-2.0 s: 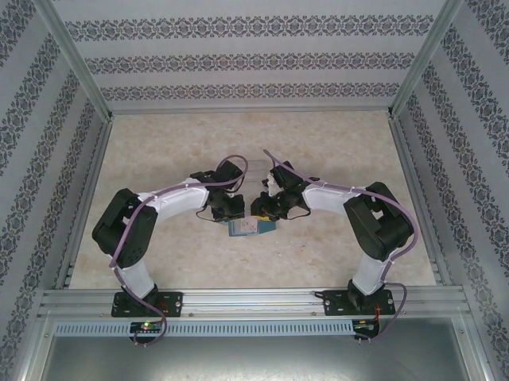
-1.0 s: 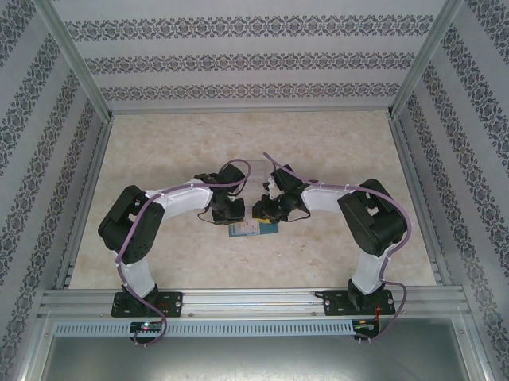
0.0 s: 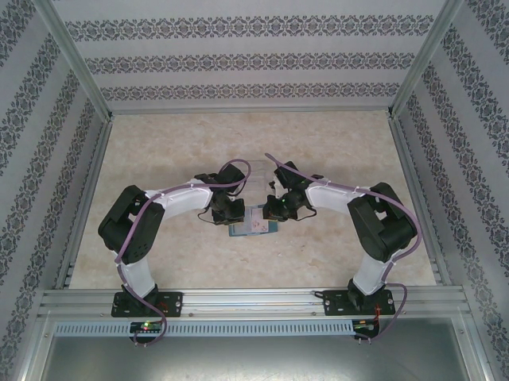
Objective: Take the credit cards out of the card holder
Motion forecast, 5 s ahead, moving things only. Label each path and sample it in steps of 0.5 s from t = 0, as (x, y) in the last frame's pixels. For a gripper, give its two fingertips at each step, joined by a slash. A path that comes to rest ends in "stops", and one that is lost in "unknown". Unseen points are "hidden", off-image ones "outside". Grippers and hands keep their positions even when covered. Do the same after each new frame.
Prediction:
white patterned credit card: (260, 221) (262, 221) (261, 220) (260, 219) (261, 217) (264, 206) (263, 188) (259, 175) (255, 173) (253, 176) (253, 177)
robot's left gripper: (241, 222)/(242, 222) (241, 222)/(242, 222) (241, 222)/(242, 221) (241, 222)/(242, 221) (239, 219)/(242, 218) (233, 212)/(235, 211) (220, 211)/(223, 210) (212, 210)/(214, 209) (207, 210)/(209, 209) stops
robot's right gripper: (265, 219)/(267, 219) (267, 219)/(269, 219) (261, 217)/(265, 218) (261, 217)/(264, 217) (263, 216)/(264, 216) (264, 203)/(264, 203) (262, 185)/(262, 185) (258, 171)/(259, 171) (252, 171)/(252, 170) stops

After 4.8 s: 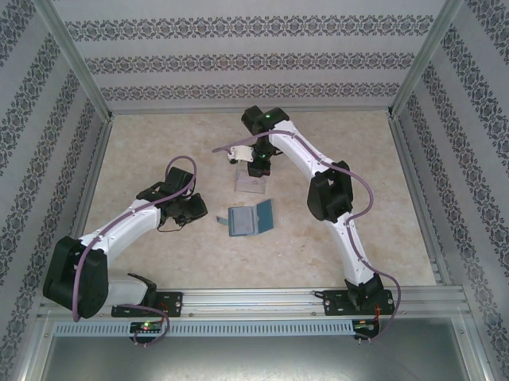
white patterned credit card: (253, 178) (252, 176) (251, 179) (253, 184) (252, 186) stops
robot's left gripper: (204, 212)/(206, 211) (204, 213)/(207, 212) (205, 214)/(208, 213) (205, 214)/(208, 213) (205, 214)/(208, 213) (205, 214)/(208, 212) (211, 209)/(214, 207) (230, 209)/(232, 209) (233, 212)/(233, 212) (228, 220)/(228, 220) (229, 220)/(229, 220)
robot's right gripper: (253, 176)/(253, 176) (253, 172)/(253, 172) (252, 175)/(252, 175) (254, 182)/(254, 182) (251, 188)/(251, 187) (252, 187)/(252, 182) (250, 170)/(252, 164) (257, 180)/(259, 180) (247, 203)/(248, 203) (240, 212)/(243, 213) (233, 217)/(238, 218)

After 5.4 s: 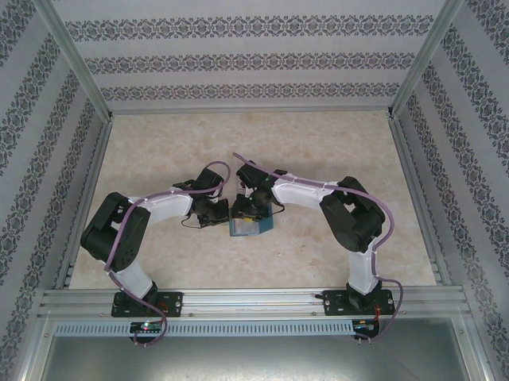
robot's left gripper: (229, 220)/(229, 220) (229, 220)/(229, 220) (229, 220)/(229, 220) (229, 220)/(229, 220) (229, 220)/(229, 220) (229, 220)/(230, 220) (229, 220)/(230, 220) (232, 215)/(232, 215) (239, 211)/(239, 211) (244, 213)/(244, 213) (244, 214)/(245, 214)
robot's right gripper: (235, 219)/(243, 220) (241, 218)/(253, 219) (245, 220)/(262, 219) (252, 220)/(261, 219) (257, 219)/(257, 219) (264, 219)/(269, 219) (269, 221)/(278, 221) (270, 221)/(280, 221) (269, 219)/(280, 219) (272, 223)/(277, 223) (272, 220)/(280, 220)

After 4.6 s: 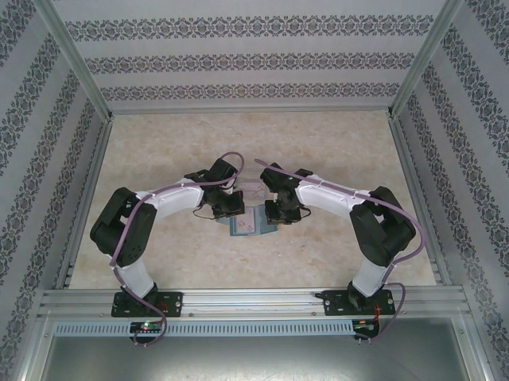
white patterned credit card: (246, 220) (246, 220) (246, 220) (246, 220) (247, 220) (249, 220) (251, 220) (251, 220) (251, 220) (250, 220) (258, 221)
robot's right gripper: (272, 224)/(277, 224) (269, 217)/(277, 217) (250, 211)/(256, 213) (247, 215)/(252, 216) (248, 215)/(252, 217) (251, 216)/(255, 217) (251, 214)/(258, 215) (254, 219)/(260, 221) (253, 219)/(258, 220) (255, 219)/(256, 220) (266, 220)/(266, 220)

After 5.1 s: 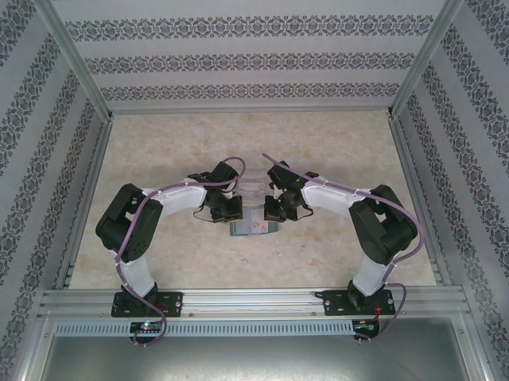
white patterned credit card: (259, 221) (263, 221) (260, 220) (258, 220) (259, 220) (259, 219) (260, 216) (262, 212) (258, 199) (254, 189) (252, 186)
robot's left gripper: (242, 219)/(242, 219) (242, 219)/(242, 219) (242, 219)/(242, 219) (242, 219)/(242, 219) (242, 219)/(242, 219) (240, 220)/(240, 220) (240, 216)/(240, 216) (239, 216)/(240, 216) (233, 221)/(233, 221) (227, 222)/(227, 222) (222, 222)/(222, 222)
robot's right gripper: (267, 220)/(268, 220) (270, 218)/(270, 218) (261, 215)/(264, 216) (259, 216)/(261, 216) (260, 216)/(261, 217) (261, 216)/(262, 216) (261, 214)/(262, 215) (261, 207)/(261, 207) (258, 197)/(259, 197) (254, 185)/(254, 185) (252, 179)/(252, 179)

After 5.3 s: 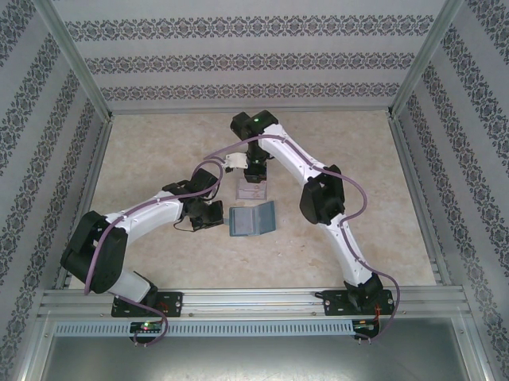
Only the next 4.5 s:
robot's left gripper: (222, 222)/(222, 222) (222, 223)/(222, 223) (221, 223)/(222, 223) (222, 224)/(222, 224) (227, 221)/(228, 221) (230, 219)/(230, 219) (233, 221)/(233, 221) (232, 231)/(232, 231) (232, 224)/(232, 224) (232, 218)/(232, 218)
robot's right gripper: (253, 182)/(253, 181) (253, 187)/(253, 186) (253, 187)/(253, 183) (254, 179)/(254, 173) (252, 177)/(257, 174) (252, 176)/(255, 175) (247, 194)/(251, 195) (246, 208)/(250, 208) (241, 210)/(244, 210) (238, 214)/(241, 215)

